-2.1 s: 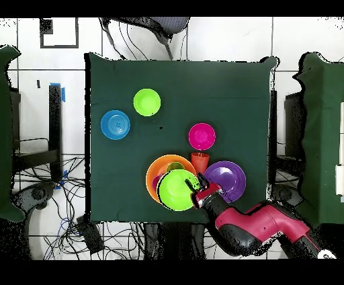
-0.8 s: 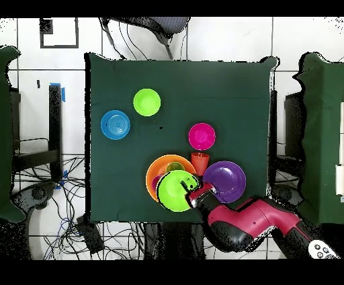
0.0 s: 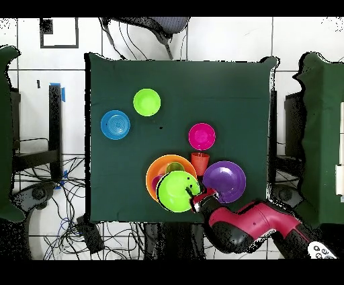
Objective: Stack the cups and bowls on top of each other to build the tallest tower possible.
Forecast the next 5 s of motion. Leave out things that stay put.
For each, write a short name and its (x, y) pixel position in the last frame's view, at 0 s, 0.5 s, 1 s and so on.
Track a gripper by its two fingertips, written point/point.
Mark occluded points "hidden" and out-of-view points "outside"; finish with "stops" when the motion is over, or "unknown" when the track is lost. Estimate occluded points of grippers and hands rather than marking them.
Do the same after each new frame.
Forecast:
large green bowl: (177, 191) (177, 191) (177, 191) (176, 192) (169, 197) (168, 202) (168, 202) (174, 200) stops
gripper: (187, 188)/(196, 183) (187, 189)/(196, 184) (190, 188)/(199, 184) (185, 190)/(194, 186) (178, 191)/(186, 187) (173, 192)/(182, 187) (176, 191)/(185, 186) (198, 177)/(209, 172) (205, 167)/(217, 163) (195, 172)/(208, 168) (193, 184)/(205, 181)

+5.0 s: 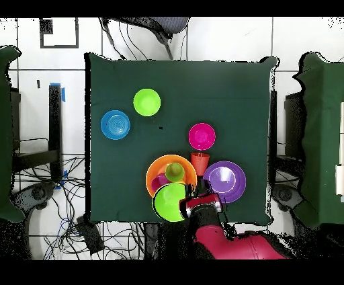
gripper: (190, 185)/(202, 182) (183, 187)/(195, 184) (185, 188)/(197, 186) (184, 196)/(195, 193) (180, 206)/(191, 203) (177, 211)/(188, 207) (185, 208)/(185, 208) (187, 207)/(187, 207) (184, 206)/(192, 203) (186, 208)/(196, 204) (186, 212)/(196, 208)

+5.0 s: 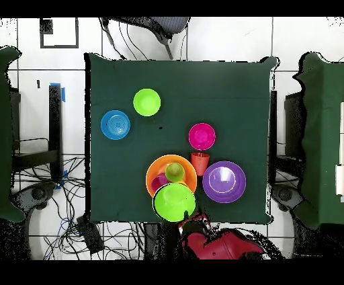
gripper: (187, 212)/(197, 208) (185, 213)/(195, 209) (181, 213)/(191, 209) (179, 215)/(189, 210) (179, 216)/(189, 211) (182, 217)/(192, 213) (188, 212)/(198, 208) (192, 208)/(202, 205) (190, 205)/(200, 202) (189, 205)/(199, 202) (187, 207)/(196, 203)

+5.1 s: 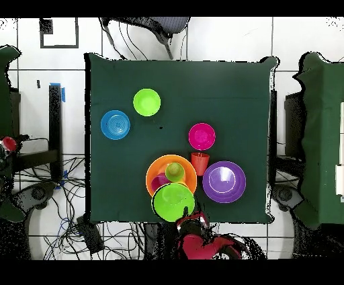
large green bowl: (173, 202) (173, 202) (175, 202) (175, 202) (176, 206) (179, 218) (178, 216) (178, 216) (178, 215) (178, 209) (181, 208)
large orange bowl: (171, 180) (171, 180) (171, 180) (171, 180) (171, 183) (167, 193) (162, 194) (163, 194) (163, 193) (157, 183) (155, 181)
green cup: (175, 172) (175, 172) (175, 172) (175, 172) (174, 177) (167, 191) (159, 193) (160, 193) (161, 191) (151, 178) (150, 173)
magenta cup: (161, 183) (161, 183) (161, 183) (161, 183) (162, 187) (163, 201) (162, 203) (162, 202) (162, 201) (155, 194) (153, 191)
yellow cup: (179, 188) (179, 188) (179, 188) (179, 188) (180, 190) (179, 193) (175, 191) (176, 190) (176, 189) (169, 181) (168, 179)
gripper: (187, 207)/(196, 203) (186, 210)/(195, 206) (186, 212)/(195, 208) (186, 211)/(195, 207) (187, 210)/(194, 208) (192, 211)/(192, 210) (192, 211)/(192, 211) (193, 211)/(193, 211) (193, 211)/(193, 211) (196, 209)/(196, 209) (199, 211)/(199, 211)

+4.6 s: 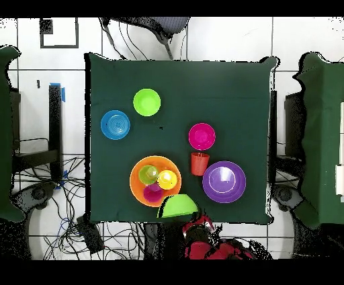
large green bowl: (178, 208) (182, 208) (187, 195) (185, 176) (187, 164) (175, 162) (152, 165) (147, 161) (145, 164) (143, 164) (151, 158)
gripper: (196, 209)/(196, 209) (201, 210)/(201, 210) (206, 196)/(206, 196) (206, 179)/(206, 179) (213, 170)/(213, 170) (195, 172)/(195, 172) (175, 170)/(175, 170) (171, 167)/(171, 167) (167, 171)/(167, 171) (164, 170)/(164, 170) (173, 164)/(173, 164)

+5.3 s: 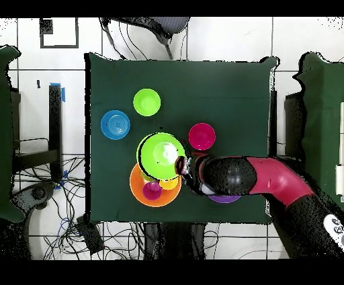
large green bowl: (161, 156) (171, 163) (165, 170) (158, 168) (155, 168) (157, 174) (158, 177) stops
gripper: (185, 165)/(185, 165) (194, 172)/(194, 172) (185, 176)/(185, 176) (178, 172)/(178, 172) (176, 174)/(176, 174) (178, 179)/(178, 179) (178, 182)/(178, 182) stops

